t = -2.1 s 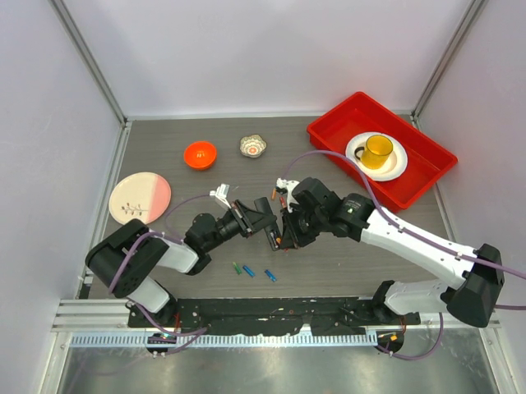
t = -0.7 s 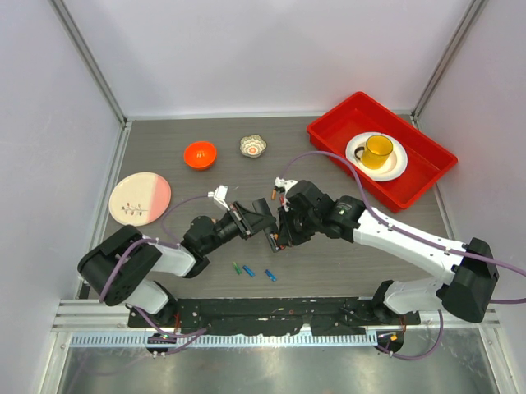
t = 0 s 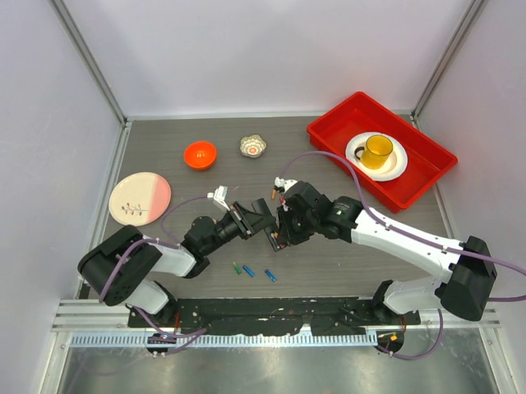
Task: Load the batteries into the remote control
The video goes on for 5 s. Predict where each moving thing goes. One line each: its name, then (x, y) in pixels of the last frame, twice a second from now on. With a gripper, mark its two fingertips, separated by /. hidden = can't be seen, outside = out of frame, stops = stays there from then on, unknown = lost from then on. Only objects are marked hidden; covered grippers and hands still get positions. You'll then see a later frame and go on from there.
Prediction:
black remote control: (266, 224) (266, 224) (266, 224) (266, 225) (266, 225) (268, 226) (271, 227) (274, 228) (279, 226) (284, 224) (284, 224)
red-orange battery: (278, 240) (278, 240) (278, 240) (279, 240) (279, 240) (280, 241) (282, 242) (285, 243) (289, 241) (292, 240) (293, 240)
robot's left gripper: (274, 219)/(275, 218) (274, 219)/(275, 218) (274, 219)/(275, 218) (274, 219)/(275, 218) (274, 219)/(275, 218) (275, 220)/(276, 219) (276, 222)/(277, 221) (281, 220)/(282, 219) (289, 220)/(289, 218) stops
robot's right gripper: (281, 240)/(282, 239) (280, 240)/(284, 238) (280, 239)/(286, 237) (280, 240)/(287, 237) (280, 240)/(288, 237) (280, 239)/(288, 236) (278, 232)/(287, 229) (284, 228)/(301, 220) (292, 244)/(308, 232) (291, 250)/(304, 239) (291, 248)/(303, 238)

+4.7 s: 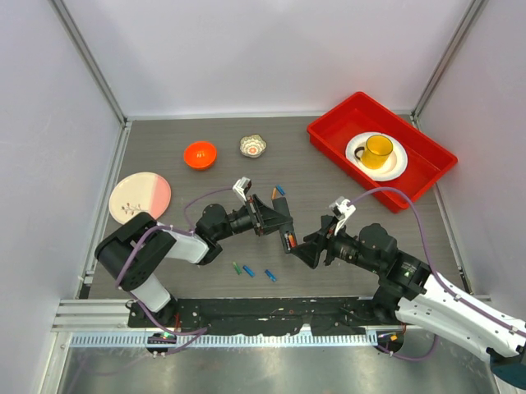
robot's right gripper: (291, 249)/(303, 238) (291, 249)/(303, 239) (291, 248)/(302, 239) (290, 246)/(299, 238) (288, 243)/(294, 238) (288, 239)/(292, 236) (286, 239)/(290, 237) (286, 239)/(290, 237) (285, 236)/(290, 234) (286, 245)/(291, 243) (287, 243)/(291, 242)

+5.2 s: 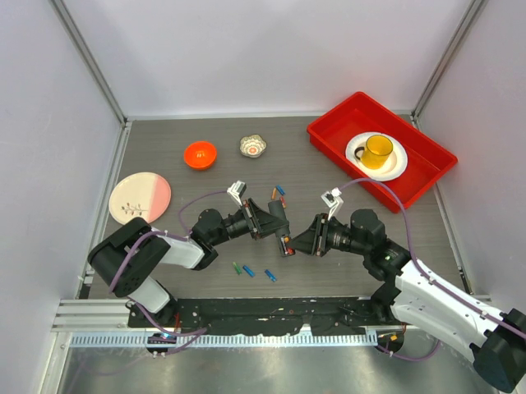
black remote control: (281, 229) (281, 229) (281, 229) (281, 228) (280, 228) (272, 233) (268, 235) (268, 235) (268, 236) (268, 236) (272, 231)
red-orange battery: (288, 245) (288, 245) (288, 245) (288, 245) (287, 245) (280, 249) (275, 252) (275, 252) (275, 253) (275, 253) (279, 247)
robot's left gripper: (288, 223)/(288, 222) (288, 223)/(288, 222) (288, 223)/(288, 222) (288, 223)/(288, 222) (287, 222)/(287, 221) (278, 227)/(278, 226) (274, 229)/(274, 229) (274, 229)/(274, 229) (274, 230)/(274, 229) (274, 230)/(274, 229) (279, 223)/(279, 221)
robot's right gripper: (287, 243)/(290, 242) (286, 244)/(291, 242) (284, 243)/(289, 241) (283, 242)/(286, 241) (291, 224)/(303, 222) (321, 226)/(342, 226) (316, 225)/(336, 224) (318, 226)/(335, 226) (319, 226)/(334, 226) (320, 225)/(332, 226) (321, 218)/(335, 218)

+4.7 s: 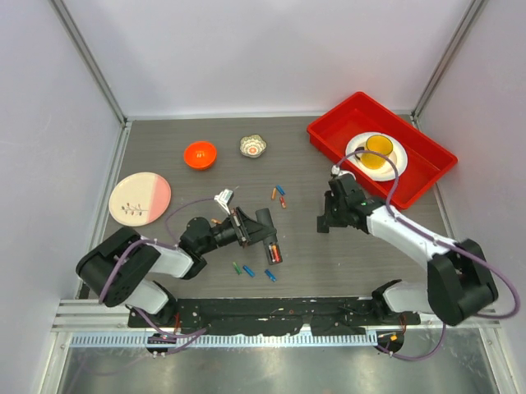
black remote control: (269, 236) (274, 227) (271, 232) (271, 232) (271, 232) (276, 225) (284, 213) (288, 215) stops
red-orange battery: (276, 253) (283, 242) (279, 247) (279, 247) (279, 247) (283, 240) (293, 227) hidden hidden hidden hidden
black battery cover: (323, 224) (323, 224) (323, 224) (324, 224) (324, 224) (322, 218) (307, 224) (303, 232) (300, 235) stops
robot's left gripper: (275, 230)/(275, 229) (280, 221)/(280, 220) (277, 226)/(277, 224) (277, 226)/(277, 225) (277, 226)/(277, 225) (280, 220)/(281, 219) (289, 207)/(290, 206) (293, 209)/(294, 208) stops
robot's right gripper: (324, 221)/(329, 222) (317, 227)/(338, 227) (316, 228)/(334, 228) (318, 227)/(332, 227) (319, 227)/(331, 227) (320, 220)/(332, 220) (307, 229)/(319, 225) (304, 239)/(315, 235) (297, 241)/(309, 237) stops

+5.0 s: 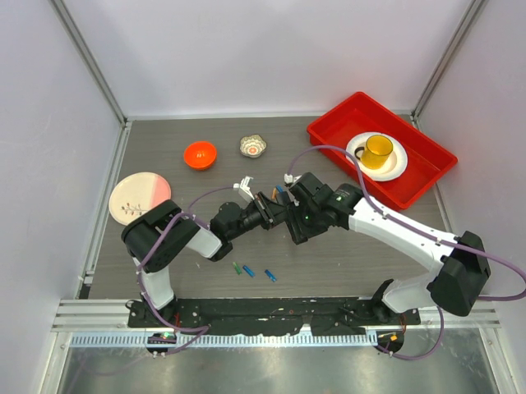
black remote control: (291, 218) (292, 219) (292, 220) (292, 220) (293, 221) (293, 220) (293, 219) (294, 218) (299, 221) (277, 180) (246, 190)
black battery cover: (298, 235) (298, 236) (298, 237) (299, 238) (299, 238) (301, 237) (300, 236) (301, 235) (304, 239) (282, 197) hidden
robot's left gripper: (295, 212)/(296, 210) (295, 213)/(296, 211) (297, 214)/(298, 213) (297, 215)/(299, 214) (298, 216)/(300, 215) (299, 216)/(300, 214) (299, 215)/(300, 214) (300, 214)/(301, 212) (303, 215)/(304, 214) (282, 174)/(285, 173) (234, 194)/(237, 195)
robot's right gripper: (295, 238)/(307, 234) (295, 240)/(307, 235) (295, 240)/(307, 236) (296, 241)/(307, 236) (296, 240)/(308, 236) (297, 239)/(308, 236) (297, 239)/(308, 235) (297, 236)/(308, 233) (294, 227)/(309, 222) (324, 220)/(340, 217) (321, 216)/(337, 214)

